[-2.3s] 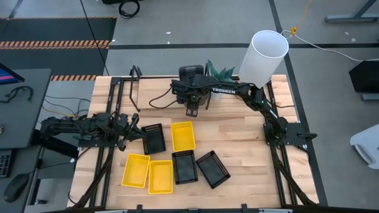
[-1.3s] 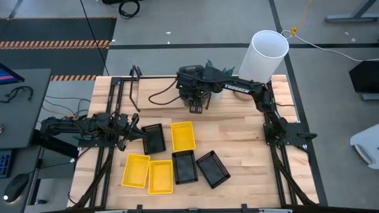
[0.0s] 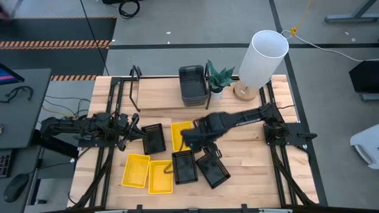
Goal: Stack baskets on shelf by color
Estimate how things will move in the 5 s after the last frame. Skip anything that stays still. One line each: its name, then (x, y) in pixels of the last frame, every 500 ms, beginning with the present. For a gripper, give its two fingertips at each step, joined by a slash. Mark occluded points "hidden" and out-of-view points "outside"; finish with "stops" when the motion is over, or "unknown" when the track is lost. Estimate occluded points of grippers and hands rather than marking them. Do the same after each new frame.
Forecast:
robot's right gripper: (206, 149)/(203, 140) (220, 169)/(215, 161) (227, 185)/(221, 177) (224, 187)/(218, 179) (223, 187)/(217, 179) (221, 185)/(217, 177) (222, 188)/(218, 179) (224, 187)/(219, 180) (222, 185)/(219, 180) (221, 183)/(221, 183) (221, 179)/(221, 179)

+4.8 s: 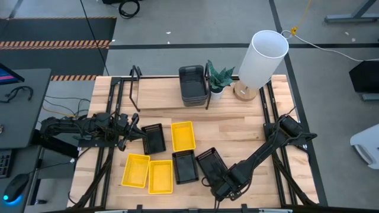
black perforated basket: (213, 166) (208, 165) (198, 166) (189, 166) (186, 166) (188, 165) (187, 165) (190, 164) (191, 162) stops
black perforated basket: (185, 167) (185, 167) (185, 167) (185, 167) (185, 167) (185, 167) (186, 166) (189, 164) (191, 162) stops
robot's right gripper: (221, 180)/(221, 180) (216, 180)/(216, 180) (203, 181)/(203, 181) (192, 183)/(192, 182) (188, 183)/(188, 183) (189, 180)/(189, 180) (190, 183)/(190, 183) (195, 178)/(195, 178) (197, 176)/(197, 175) (197, 177)/(196, 172) (194, 177)/(193, 172)

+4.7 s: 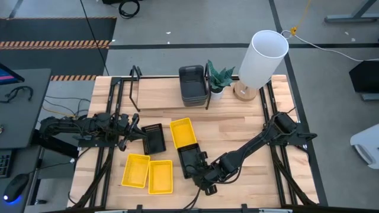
robot's left gripper: (147, 135)/(147, 136) (147, 135)/(147, 136) (147, 135)/(147, 136) (147, 135)/(147, 136) (147, 135)/(147, 136) (147, 135)/(147, 136) (147, 135)/(147, 136) (144, 129)/(143, 130) (148, 129)/(148, 129) (137, 165)/(137, 165) (127, 187)/(127, 187)
robot's right gripper: (197, 177)/(196, 172) (194, 177)/(192, 172) (204, 165)/(203, 161) (215, 156)/(214, 152) (214, 138)/(213, 133) (217, 132)/(217, 127) (221, 128)/(220, 123) (219, 123)/(219, 118) stops

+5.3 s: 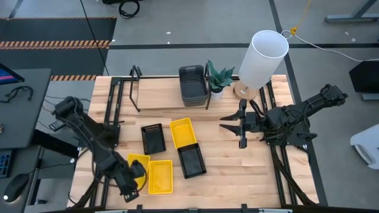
yellow plastic basket: (136, 170) (136, 170) (133, 171) (130, 171) (132, 181) (138, 182) (150, 175) (157, 172) stops
robot's left gripper: (132, 187)/(133, 190) (135, 184)/(135, 191) (136, 183)/(137, 190) (135, 186)/(135, 187) (134, 198)/(134, 198) (138, 197)/(138, 197) (152, 190)/(152, 190) (161, 185)/(161, 185) (160, 187)/(160, 187) (159, 183)/(160, 186) (163, 181)/(164, 191)

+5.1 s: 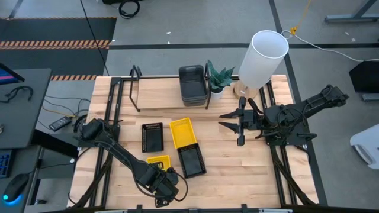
yellow plastic basket: (159, 172) (159, 172) (159, 170) (166, 165) (171, 155) (175, 142) (179, 130) (177, 125) (176, 124) stops
yellow plastic basket: (159, 173) (159, 173) (159, 170) (166, 166) (171, 155) (175, 143) (179, 130) (177, 126) (176, 124) stops
yellow plastic basket: (183, 133) (183, 133) (183, 133) (183, 133) (183, 133) (183, 132) (182, 132) (178, 127) (176, 125) stops
robot's left gripper: (164, 182)/(165, 192) (162, 185)/(163, 193) (163, 185)/(164, 186) (171, 182)/(171, 183) (176, 160)/(176, 160) (183, 143)/(183, 144) (181, 140)/(181, 141) (178, 131)/(178, 134) (178, 133)/(180, 140) (178, 134)/(178, 139) (175, 136)/(175, 137)

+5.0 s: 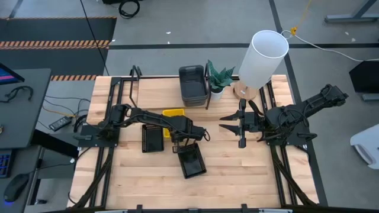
yellow plastic basket: (174, 123) (170, 123) (169, 108) (169, 97) (171, 95) stops
yellow plastic basket: (174, 124) (170, 124) (169, 108) (169, 98) (171, 95) stops
yellow plastic basket: (174, 124) (170, 124) (169, 109) (169, 98) (171, 96) stops
robot's left gripper: (175, 136)/(175, 137) (170, 134)/(170, 135) (172, 119)/(172, 120) (171, 108)/(171, 109) (174, 104)/(174, 105) (172, 102)/(173, 108) (167, 113)/(168, 118) (169, 137)/(169, 143) (172, 146)/(171, 151) (162, 146)/(162, 151) (156, 147)/(158, 153)

